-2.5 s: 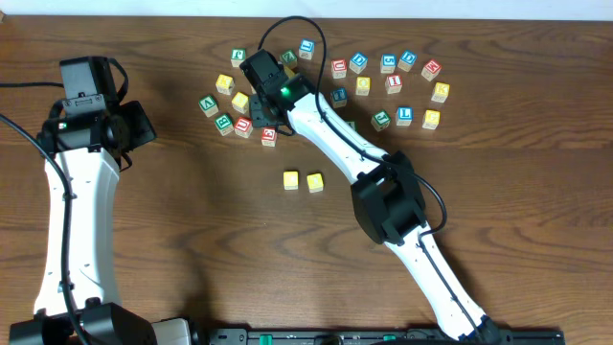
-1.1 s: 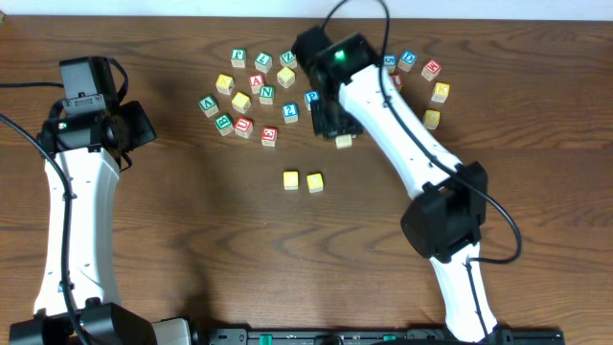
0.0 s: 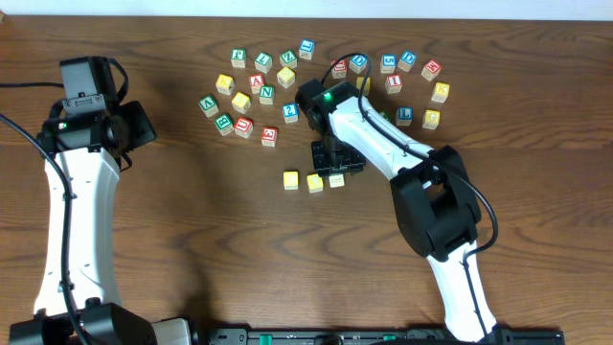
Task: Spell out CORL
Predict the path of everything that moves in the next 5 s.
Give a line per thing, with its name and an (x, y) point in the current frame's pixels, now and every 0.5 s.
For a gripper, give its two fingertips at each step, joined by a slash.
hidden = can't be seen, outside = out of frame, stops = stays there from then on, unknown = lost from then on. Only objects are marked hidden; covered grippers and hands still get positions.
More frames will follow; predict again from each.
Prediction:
robot's right gripper: (330, 176)/(350, 173) (331, 173)/(345, 171) (336, 168)/(344, 166) (335, 171)/(348, 168) (334, 171)/(349, 168) (333, 122)/(353, 118) (357, 55)/(385, 53) (315, 59)/(343, 55) (292, 69)/(320, 63) (348, 78)/(379, 77) (401, 61)/(432, 65)

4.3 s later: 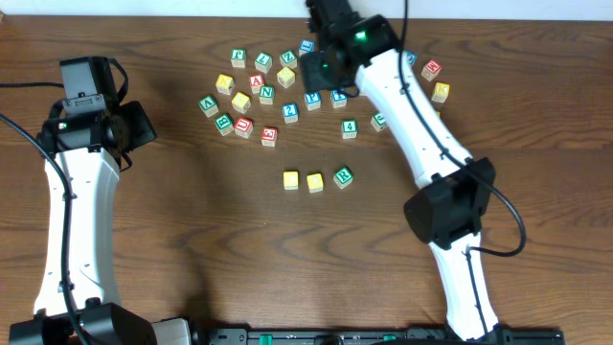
robot's left gripper: (109, 139)/(139, 126) (109, 139)/(139, 126) (109, 139)/(139, 126) (109, 139)/(139, 126) (109, 139)/(139, 126) (109, 139)/(139, 126) (108, 136)/(138, 123) (127, 129)/(142, 122) (121, 134)/(169, 113) stops
robot's right gripper: (311, 81)/(340, 76) (386, 71)/(418, 74) (405, 50)/(436, 55) (405, 51)/(437, 56) (405, 52)/(437, 56) (399, 56)/(431, 61) (397, 73)/(429, 77) (399, 83)/(431, 86) (396, 99)/(420, 102) (393, 109)/(415, 111) (396, 111)/(413, 112)

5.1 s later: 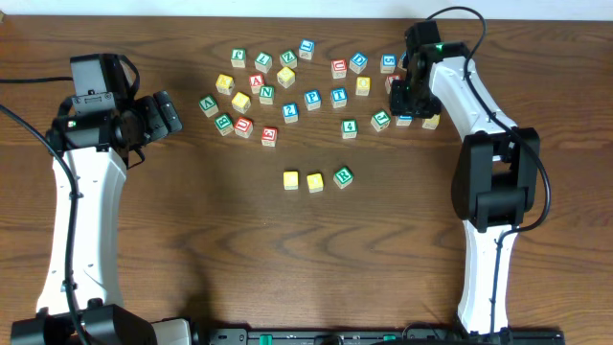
blue L block: (404, 116) (405, 118) (394, 133) (380, 152) (367, 170) stops
robot's left gripper: (121, 134)/(169, 114) (121, 134)/(169, 114) (121, 134)/(169, 114) (121, 134)/(169, 114) (121, 134)/(169, 114) (121, 134)/(169, 114) (121, 134)/(169, 114) (134, 132)/(165, 118) (229, 149)/(232, 148) (266, 177)/(267, 177) (267, 180)/(269, 180)
robot's right gripper: (396, 112)/(413, 113) (400, 118)/(412, 119) (406, 115)/(413, 115) (365, 152)/(373, 151) (362, 173)/(375, 170) (363, 175)/(376, 172) (357, 161)/(380, 155) (407, 124)/(436, 123) (395, 147)/(409, 148) (392, 159)/(395, 159) (382, 163)/(386, 163)

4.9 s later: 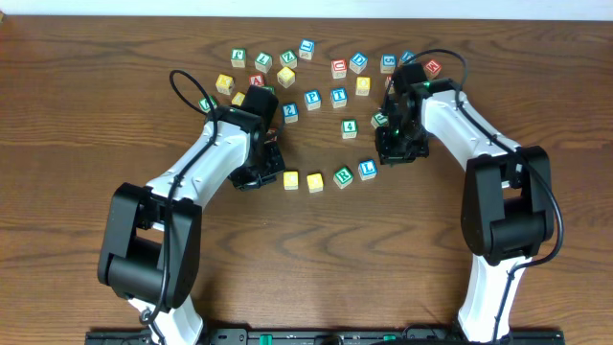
yellow C block: (290, 180) (290, 180) (290, 180) (290, 180) (290, 180) (290, 180) (290, 180) (291, 181) (297, 187) (300, 192) (300, 192)
yellow O block: (315, 182) (315, 182) (315, 182) (315, 182) (315, 182) (310, 183) (306, 184) (307, 185) (313, 192) (316, 197) (316, 197)
green R block: (343, 177) (343, 177) (343, 177) (343, 177) (337, 179) (326, 179) (320, 180) (320, 180) (324, 185) stops
blue L block: (367, 170) (367, 170) (363, 171) (359, 172) (351, 175) (339, 175) (333, 175) (334, 176) (337, 178) stops
robot's left gripper: (267, 181)/(268, 181) (280, 182)/(281, 181) (283, 183)/(285, 182) (289, 181)/(290, 181) (298, 181)/(300, 180) (293, 179)/(295, 179) (271, 171)/(273, 170) (280, 182)/(282, 182) (290, 187)/(291, 187) (287, 185)/(288, 185) (235, 153)/(237, 152)
robot's right gripper: (383, 161)/(388, 161) (382, 169)/(386, 169) (374, 171)/(379, 171) (369, 173)/(374, 173) (360, 177)/(365, 176) (350, 176)/(356, 176) (343, 174)/(348, 175) (343, 174)/(348, 174) (348, 173)/(348, 173) (349, 173)/(350, 173) (353, 155)/(360, 154)

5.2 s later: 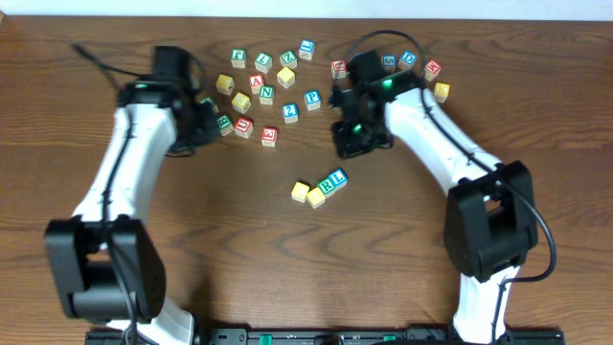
green R block: (327, 188) (330, 188) hidden hidden hidden hidden hidden (345, 172) hidden hidden hidden
robot's left gripper: (199, 136)/(200, 135) (168, 141)/(169, 140) (168, 141)/(169, 140) (168, 141)/(169, 140) (168, 141)/(169, 140) (168, 141)/(169, 140) (168, 140)/(170, 139) (164, 136)/(166, 135) (153, 139)/(154, 138) stops
robot's right gripper: (335, 156)/(335, 156) (298, 207)/(298, 207) (310, 204)/(310, 204) (314, 193)/(314, 193) (321, 180)/(321, 180) (330, 172)/(330, 172) (333, 164)/(333, 164) (299, 167)/(299, 167) (285, 201)/(286, 200) (298, 196)/(299, 195) (308, 188)/(309, 187)

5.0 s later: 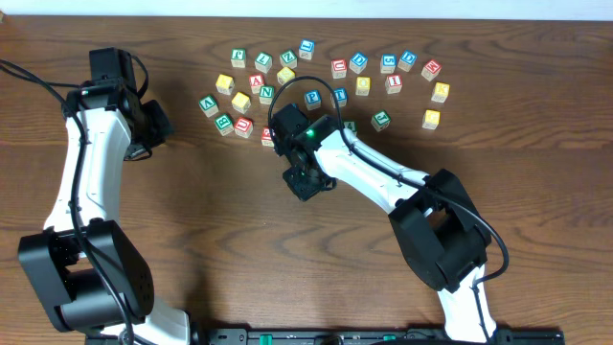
robot's left gripper: (153, 139)/(154, 139) (153, 140)/(154, 139) (153, 142)/(155, 141) (153, 143)/(155, 142) (153, 143)/(155, 142) (153, 143)/(155, 142) (158, 142)/(160, 141) (198, 135)/(199, 134) (213, 131)/(215, 131) stops
robot's right gripper: (308, 188)/(309, 187) (323, 180)/(324, 179) (331, 175)/(331, 175) (328, 152)/(328, 152) (322, 152)/(322, 152) (326, 160)/(326, 160) (342, 135)/(344, 134) (355, 145)/(355, 145) (352, 154)/(352, 154) (362, 150)/(363, 150) (364, 153)/(364, 153)

